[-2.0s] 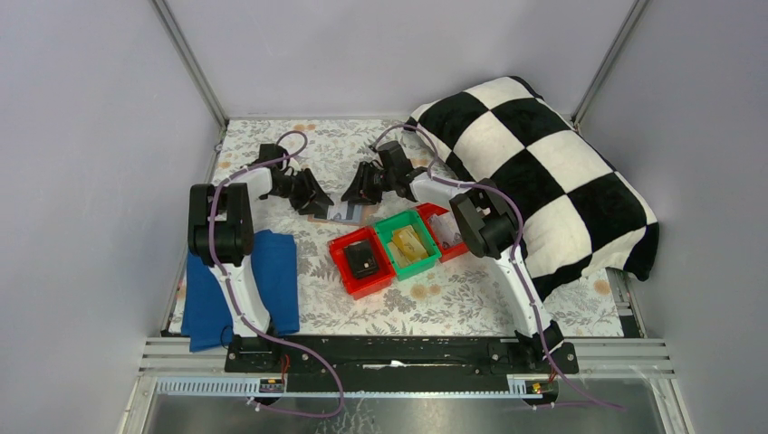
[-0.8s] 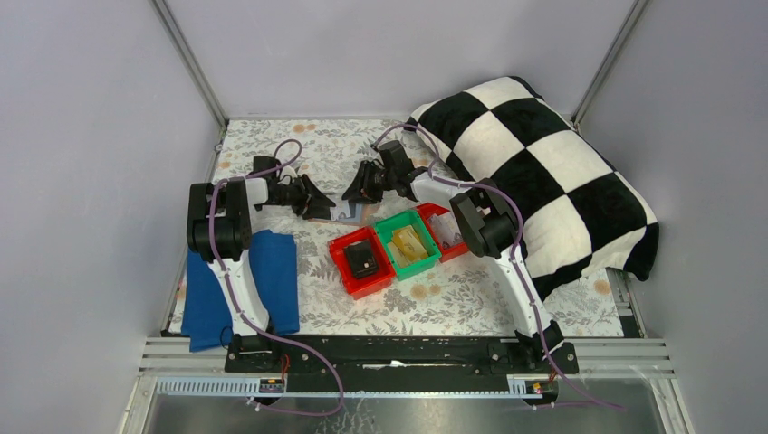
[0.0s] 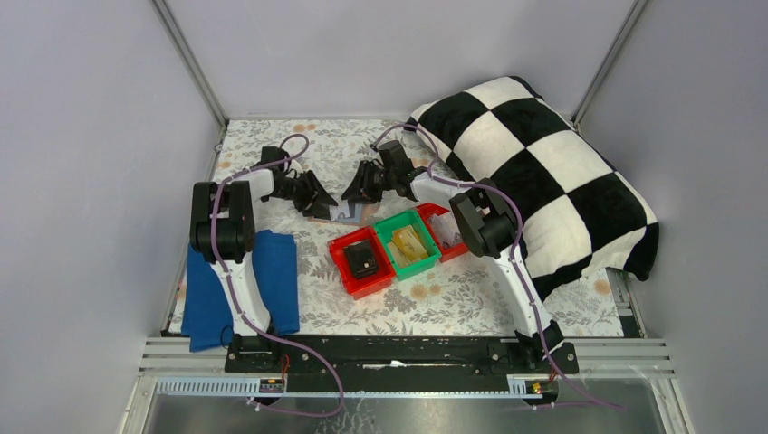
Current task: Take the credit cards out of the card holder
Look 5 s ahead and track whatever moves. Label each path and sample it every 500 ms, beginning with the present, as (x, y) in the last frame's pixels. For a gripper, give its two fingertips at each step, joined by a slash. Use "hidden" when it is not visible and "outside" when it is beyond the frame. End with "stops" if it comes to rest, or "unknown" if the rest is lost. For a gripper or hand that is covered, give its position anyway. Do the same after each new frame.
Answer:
robot's left gripper: (331, 213)/(338, 205) (328, 213)/(336, 206) (324, 212)/(333, 206) (327, 212)/(335, 206) (330, 212)/(336, 206) (332, 211)/(336, 205) (334, 207)/(337, 201) (339, 202)/(340, 200) (342, 207)/(343, 204) (343, 202)/(345, 200) (336, 207)/(340, 201)

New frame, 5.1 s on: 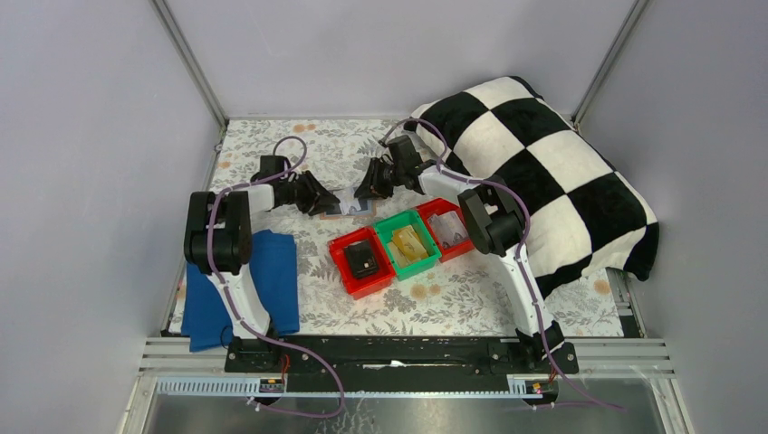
white credit card: (348, 206) (349, 206) (350, 206) (352, 206) (352, 206) (351, 206) (347, 204) (336, 192) (390, 203) (438, 212) (446, 220)
robot's left gripper: (336, 207)/(340, 201) (340, 212)/(346, 205) (344, 211)/(349, 203) (345, 211)/(349, 202) (345, 211)/(349, 202) (348, 208)/(350, 203) (345, 206)/(345, 206) (322, 182)/(322, 182) (377, 195)/(377, 195) (441, 218)/(441, 218) (450, 218)/(454, 215)
robot's right gripper: (355, 194)/(359, 196) (357, 193)/(362, 194) (356, 193)/(361, 195) (354, 195)/(359, 197) (353, 196)/(357, 197) (352, 196)/(356, 197) (351, 197)/(356, 198) (351, 200)/(358, 202) (425, 149)/(439, 155) (458, 166)/(475, 174) (468, 162)/(488, 172)

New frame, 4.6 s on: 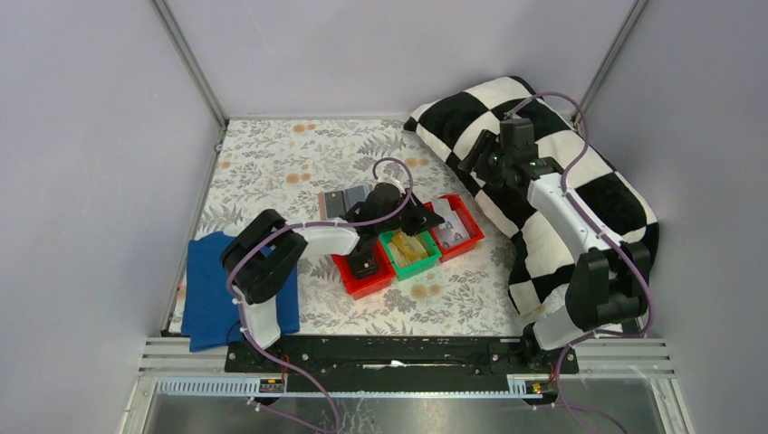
robot's left gripper: (444, 219)/(444, 219) (449, 220)/(454, 215) (429, 202)/(436, 198) (340, 187)/(346, 181) (331, 209)/(336, 203) (332, 216)/(338, 210) (335, 214)/(340, 208) (297, 191)/(302, 184) (299, 193)/(304, 185) (290, 190)/(295, 182) (314, 203)/(319, 196)
robot's right gripper: (461, 164)/(479, 172) (468, 163)/(488, 172) (451, 160)/(468, 168) (359, 180)/(374, 182) (354, 194)/(369, 197) (351, 192)/(366, 195) (343, 190)/(357, 194) (327, 195)/(340, 199) (316, 193)/(328, 196) (317, 205)/(329, 209) (333, 197)/(343, 201)

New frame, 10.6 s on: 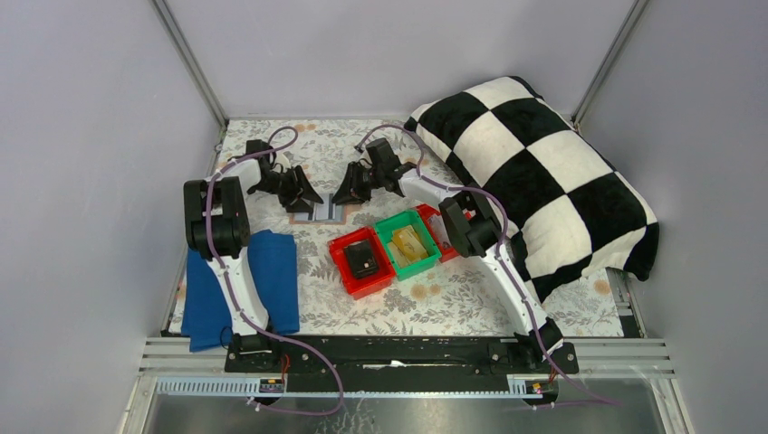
brown card holder: (317, 209) (317, 209) (317, 209) (317, 210) (317, 212) (315, 213) (313, 213) (310, 213) (309, 213) (322, 214) (346, 214)
robot's left gripper: (314, 211)/(323, 203) (316, 211)/(324, 203) (318, 211)/(321, 207) (321, 214)/(322, 212) (316, 214)/(323, 206) (309, 213)/(317, 205) (309, 213)/(317, 205) (308, 213)/(316, 205) (310, 212)/(318, 204) (313, 212)/(321, 204) (353, 213)/(360, 206)
robot's right gripper: (330, 201)/(334, 203) (329, 202)/(333, 204) (330, 202)/(333, 204) (330, 200)/(334, 202) (329, 202)/(332, 204) (326, 205)/(329, 207) (325, 206)/(328, 208) (321, 206)/(324, 208) (322, 213)/(324, 215) (323, 217)/(326, 220) (367, 198)/(371, 201)

